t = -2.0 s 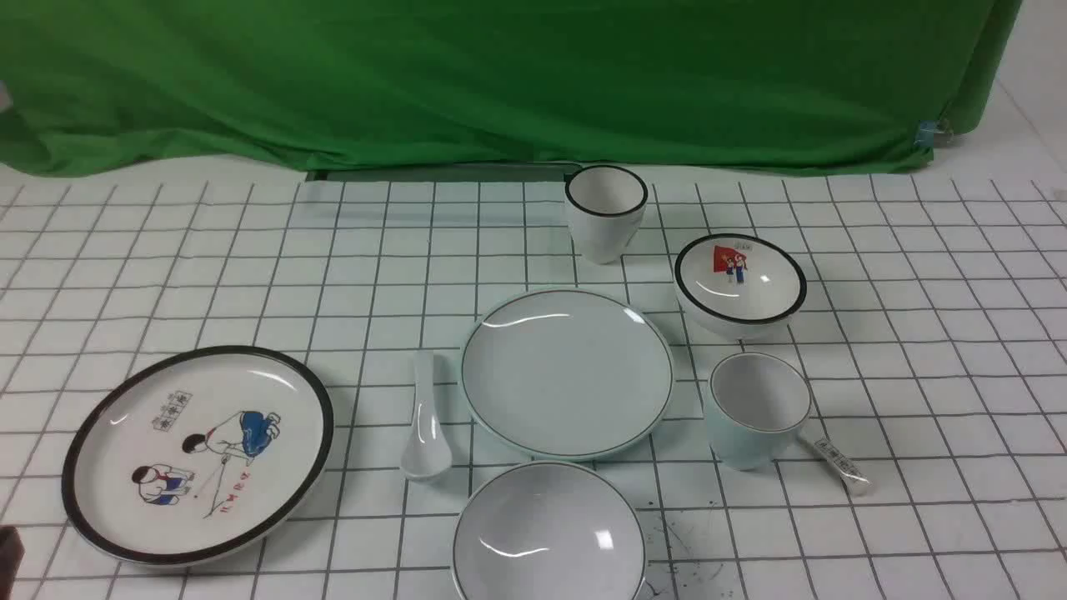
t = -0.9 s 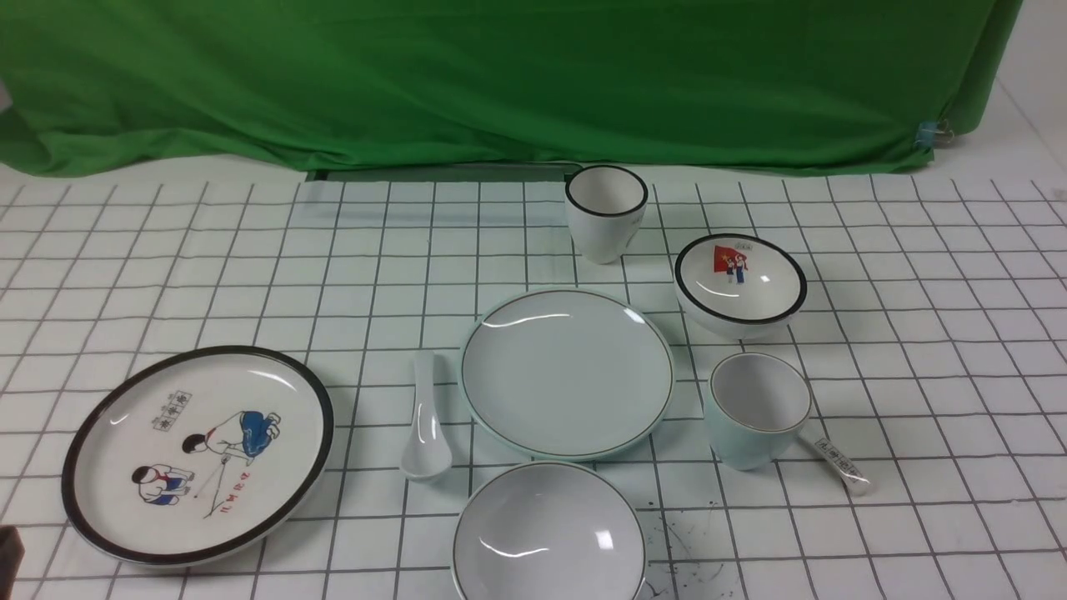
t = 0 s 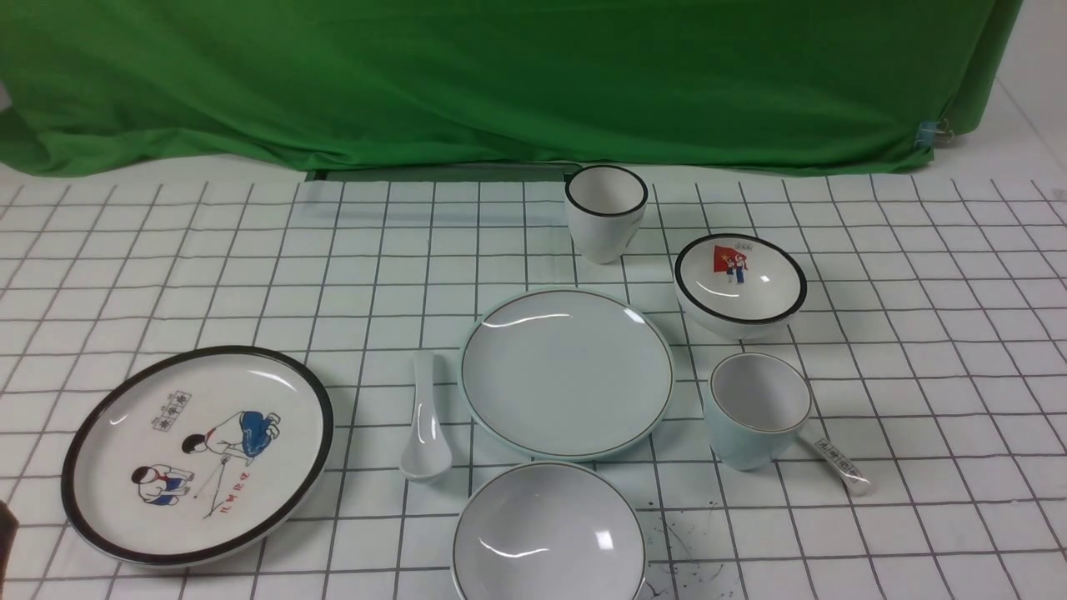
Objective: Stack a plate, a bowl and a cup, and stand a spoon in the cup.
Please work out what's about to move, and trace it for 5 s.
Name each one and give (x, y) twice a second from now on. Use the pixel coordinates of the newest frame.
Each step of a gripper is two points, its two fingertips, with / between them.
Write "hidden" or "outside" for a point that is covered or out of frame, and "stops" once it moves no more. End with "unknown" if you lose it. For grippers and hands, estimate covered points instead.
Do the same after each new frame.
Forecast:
pale blue bowl: (549, 543) (549, 543) (549, 543) (549, 543) (549, 543) (551, 544) (560, 497) (564, 313) (591, 340) (589, 355) (589, 355)
robot's left gripper: outside outside outside (26, 413)/(28, 413) (351, 534)/(387, 566) (451, 525)/(517, 555) (481, 483)/(485, 484) (503, 307)/(507, 308) (532, 331)/(538, 332) (475, 235)/(527, 249) (341, 112)/(343, 113)
robot's right gripper: outside outside outside outside (964, 498)/(965, 496) (967, 492)/(968, 491) (967, 492)/(968, 491) (962, 483)/(963, 482) (951, 465)/(953, 463) (899, 423)/(940, 390) (776, 372)/(831, 337)

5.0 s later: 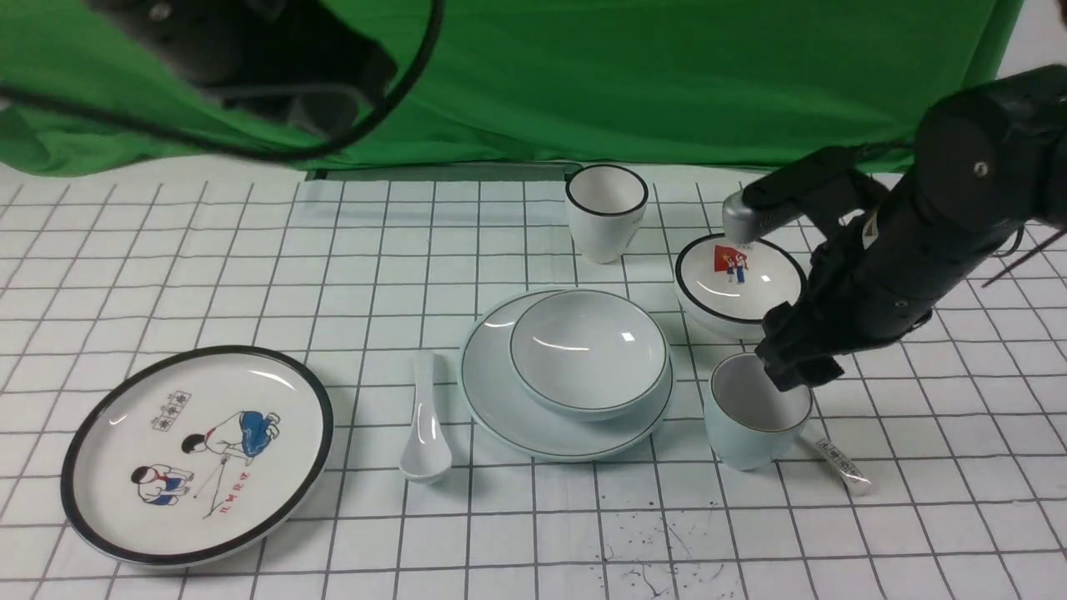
pale blue cup: (757, 410) (760, 407) (661, 364) (588, 333) stops
plain white spoon: (425, 423) (425, 423) (425, 423) (425, 423) (425, 423) (425, 423) (424, 423) (406, 411) (438, 331) (565, 214) (599, 246)
robot's left gripper: (337, 123)/(338, 124) (276, 367)/(277, 367) (279, 359)/(279, 359) (275, 367)/(276, 367) (247, 365)/(278, 374) (340, 324)/(418, 343) (387, 372)/(443, 382) (407, 386)/(424, 389) (464, 220)/(479, 224) (592, 135)/(607, 138) (623, 190)/(637, 193)
robot's right gripper: (777, 374)/(832, 339) (785, 398)/(793, 392) (650, 279)/(658, 273) (606, 322)/(613, 316) (606, 320)/(642, 294) (762, 210)/(808, 170) (876, 286)/(923, 238) (877, 282)/(924, 234) (898, 271)/(947, 221) outside outside

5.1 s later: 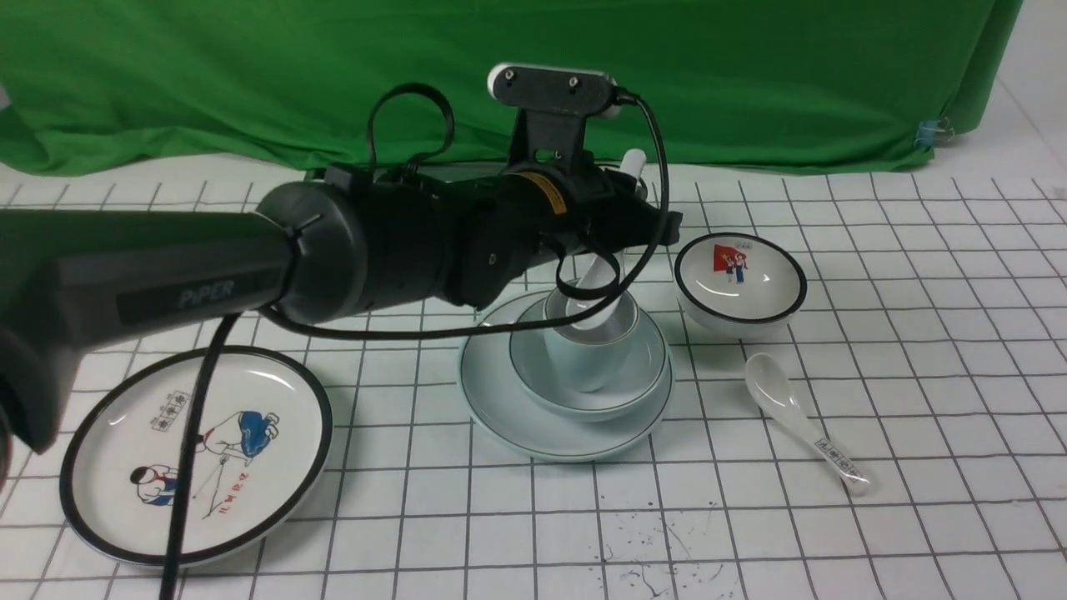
plain white spoon: (602, 253) (598, 283) stops
robot's left gripper: (622, 198)/(636, 201) (605, 206)/(643, 216) (441, 140)/(478, 158) (138, 438)/(139, 439) (11, 514)/(13, 514) (11, 514)/(13, 515) (11, 514)/(13, 515) (11, 513)/(13, 514) (12, 513)/(14, 514) (12, 513)/(14, 514) (36, 507)/(37, 508)

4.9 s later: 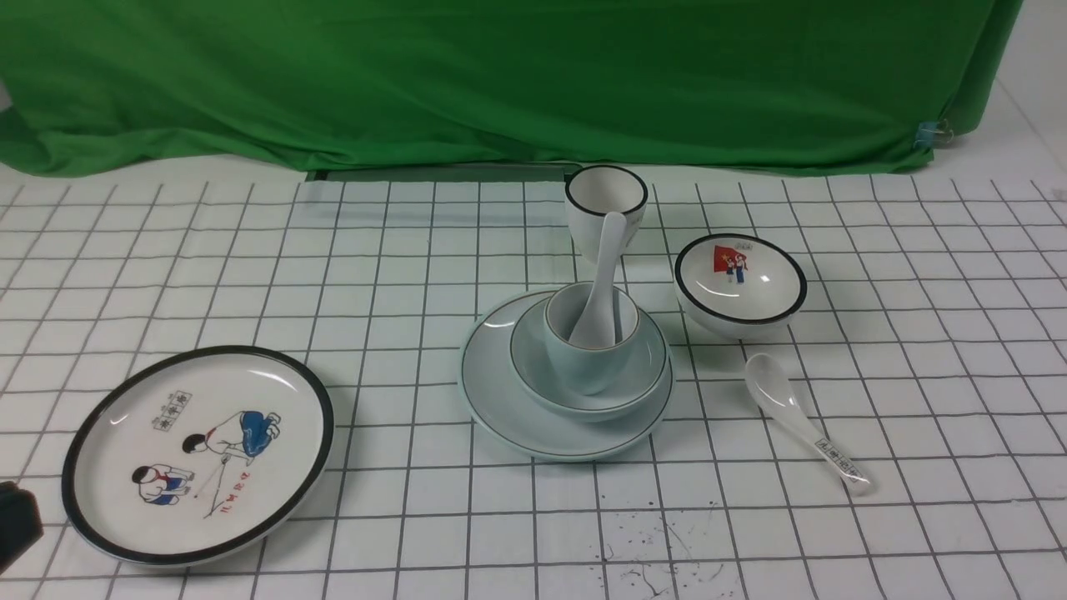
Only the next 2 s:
robot's left gripper: (12, 513)/(14, 514) outside (16, 545)/(18, 545) stops

